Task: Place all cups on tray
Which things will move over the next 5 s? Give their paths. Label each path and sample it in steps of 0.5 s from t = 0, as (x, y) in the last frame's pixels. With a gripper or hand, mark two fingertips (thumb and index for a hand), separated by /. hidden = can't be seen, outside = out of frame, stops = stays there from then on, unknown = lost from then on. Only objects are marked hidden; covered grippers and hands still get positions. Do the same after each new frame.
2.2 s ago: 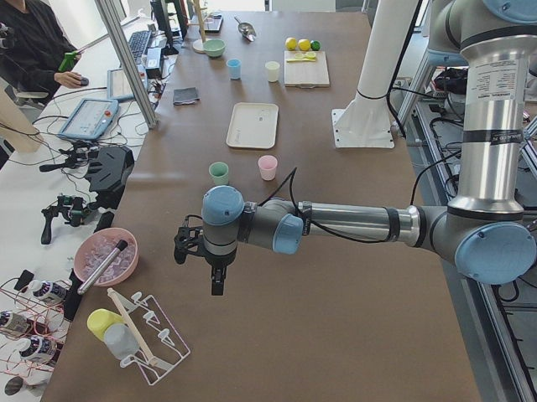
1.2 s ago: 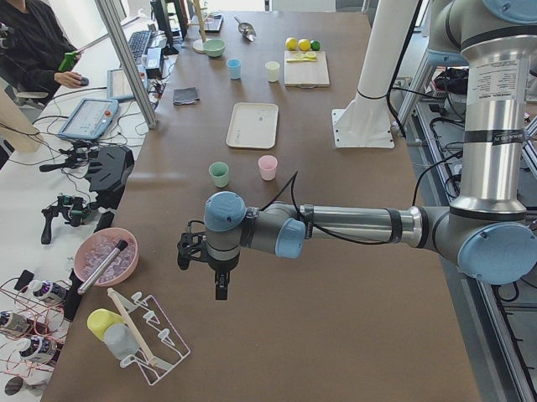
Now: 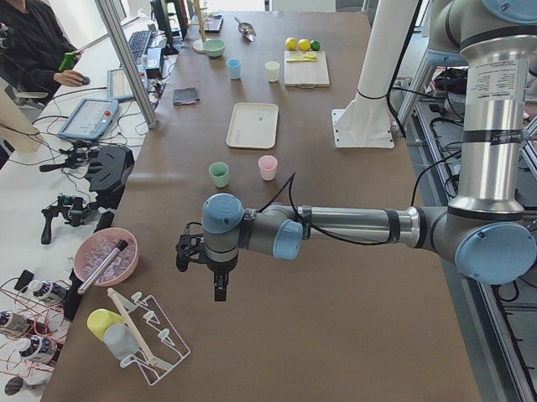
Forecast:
person's left hand (as seen in image): (83, 76)/(89, 79) (90, 65)/(97, 68) (98, 53)/(105, 56) (105, 42)/(114, 45) (132, 36)/(141, 37) (112, 40)/(120, 43) (88, 46)/(95, 49) (69, 51)/(75, 55) (68, 56)/(75, 58) (66, 59)/(74, 62) (64, 60)/(72, 65)
robot's left gripper: (220, 295)/(222, 265) (222, 296)/(224, 266) (223, 297)/(224, 267) (221, 295)/(223, 265) (215, 271)/(220, 242) (216, 236)/(225, 212) (218, 199)/(225, 177) (238, 174)/(242, 154) (255, 174)/(259, 155) (260, 179)/(263, 163) (266, 179)/(268, 166)
robot's right gripper: (267, 6)/outside (267, 5)/outside (266, 5)/outside (266, 5)/outside (263, 6)/outside (260, 13)/(259, 6) (254, 20)/(253, 13) (251, 25)/(251, 18) stops

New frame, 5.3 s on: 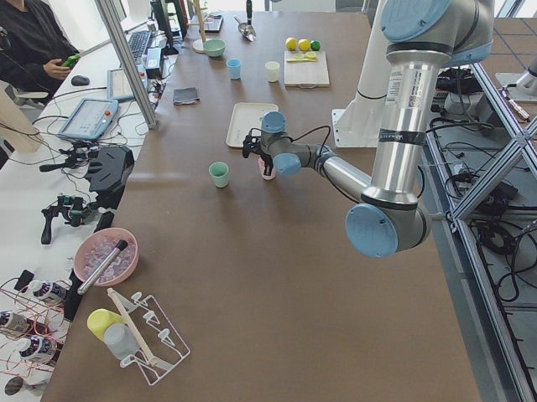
pink cup: (268, 168) (261, 148) (255, 129) (253, 117) (258, 123) (262, 127) stops
person's left hand (as seen in image): (62, 60)/(71, 68) (64, 59)/(72, 65) (66, 58)/(73, 63) (67, 57)/(74, 61) (68, 54)/(75, 59) (67, 52)/(75, 58) (64, 52)/(73, 60) (64, 55)/(71, 63) (64, 58)/(70, 67) (63, 57)/(68, 64) (60, 53)/(65, 58)
robot's left gripper: (268, 174)/(268, 170) (265, 158)/(265, 157) (255, 122)/(255, 121) (249, 125)/(249, 124) (257, 130)/(257, 129) (261, 132)/(261, 131) (253, 130)/(254, 117) (246, 130)/(247, 114) (244, 130)/(246, 115) stops
robot's right gripper: (250, 26)/(249, 19) (250, 28)/(250, 21) (251, 40)/(250, 32) (258, 50)/(257, 43) (259, 53)/(259, 45) (261, 55)/(260, 47) (264, 60)/(264, 52) (269, 65)/(269, 56) (272, 69)/(271, 60) (271, 73)/(270, 69) (268, 69)/(268, 69)

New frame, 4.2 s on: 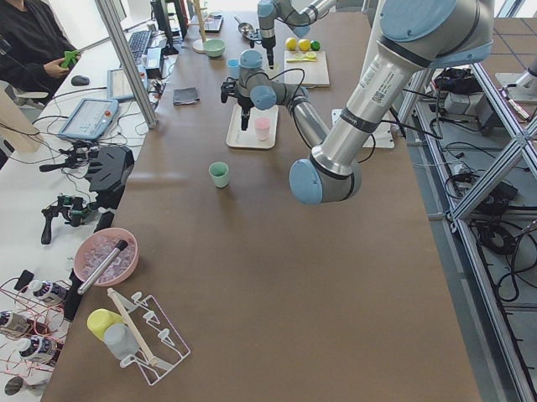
pale yellow cup: (272, 71) (269, 68) (266, 66) (258, 72) (255, 82) (259, 91) (263, 101) stops
person's left hand (as seen in image): (65, 59)/(70, 68) (62, 56)/(67, 62) (59, 52)/(64, 56) (62, 58)/(67, 63) (63, 60)/(69, 65) (61, 56)/(67, 60) (59, 51)/(65, 54) (62, 55)/(68, 59) stops
robot's left gripper: (244, 130)/(246, 115) (242, 129)/(243, 114) (239, 128)/(241, 113) (218, 146)/(225, 130) (198, 171)/(208, 155) (192, 181)/(201, 164) (192, 179)/(201, 163) (198, 178)/(206, 161) (207, 182)/(214, 166) (215, 185)/(219, 175) (218, 177)/(218, 176)
robot's right gripper: (272, 71)/(271, 62) (270, 72)/(270, 71) (266, 67)/(266, 67) (257, 70)/(257, 70) (255, 85)/(255, 85) (260, 95)/(260, 95) (263, 103)/(263, 102) (262, 102)/(262, 96) (256, 91)/(257, 83) (247, 79)/(250, 72) (238, 60)/(241, 53)

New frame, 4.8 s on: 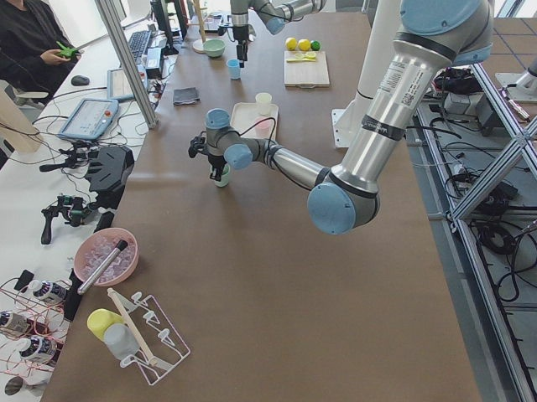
green cup: (219, 174) (219, 158) (218, 142) (218, 130) (218, 130) (223, 130) (234, 129) (243, 128) stops
robot's left gripper: (218, 181)/(219, 178) (213, 166)/(213, 166) (212, 143)/(212, 143) (217, 136)/(217, 136) (218, 136)/(218, 135) (223, 135)/(223, 135) (235, 133)/(235, 133) (243, 132)/(243, 132) (239, 133)/(240, 126) (222, 133)/(226, 118) (201, 151)/(209, 135)
robot's right gripper: (242, 70)/(245, 63) (237, 54)/(239, 46) (240, 54)/(240, 45) (236, 57)/(237, 48) (235, 62)/(236, 53) (237, 68)/(238, 60) (237, 68)/(238, 60) (237, 68)/(238, 61) (235, 65)/(235, 65) (229, 60)/(229, 59) (231, 73)/(231, 72)

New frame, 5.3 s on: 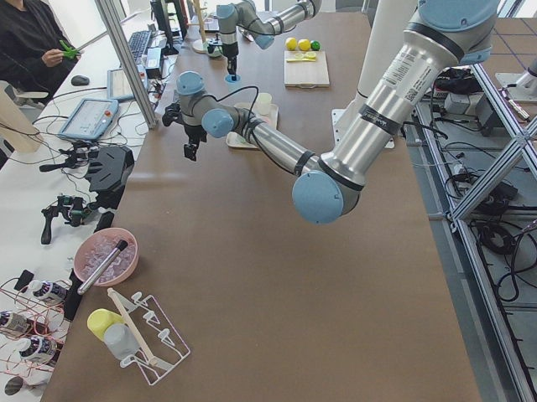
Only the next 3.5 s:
blue cup: (232, 85) (236, 92) (240, 100) (243, 106) stops
person's left hand (as seen in image): (59, 51)/(65, 54) (59, 52)/(66, 56) (60, 53)/(68, 59) (60, 54)/(69, 61) (58, 55)/(69, 62) (62, 56)/(70, 64) (64, 58)/(69, 66) (65, 60)/(68, 67)
robot's left gripper: (192, 162)/(203, 145) (190, 169)/(200, 151) (190, 174)/(200, 156) (173, 183)/(188, 165) (165, 229)/(183, 207) (178, 265)/(195, 239) (185, 275)/(199, 247) (192, 276)/(204, 247)
robot's right gripper: (236, 85)/(236, 85) (243, 98)/(243, 97) (241, 99)/(242, 95) (231, 69)/(235, 61) (238, 43)/(239, 35) (254, 22)/(254, 15) (262, 14)/(262, 7) (261, 12)/(261, 5)

